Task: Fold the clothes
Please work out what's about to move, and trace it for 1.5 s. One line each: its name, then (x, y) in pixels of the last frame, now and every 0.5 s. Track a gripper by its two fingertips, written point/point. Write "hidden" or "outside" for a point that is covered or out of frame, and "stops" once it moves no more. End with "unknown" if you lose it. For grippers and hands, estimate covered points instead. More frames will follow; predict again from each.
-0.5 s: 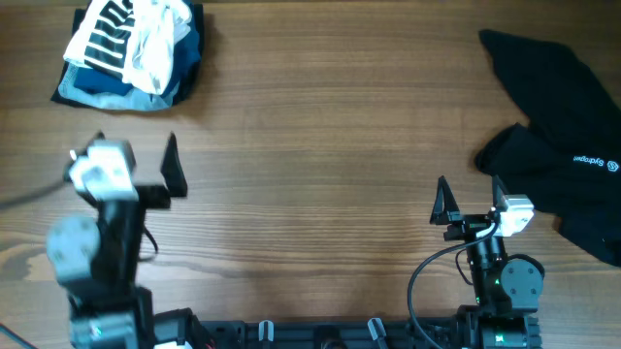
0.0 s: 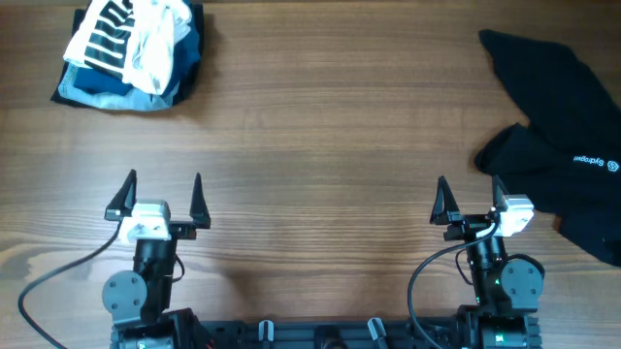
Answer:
robot's left gripper: (135, 171)/(194, 175) (150, 182)/(204, 186) stops

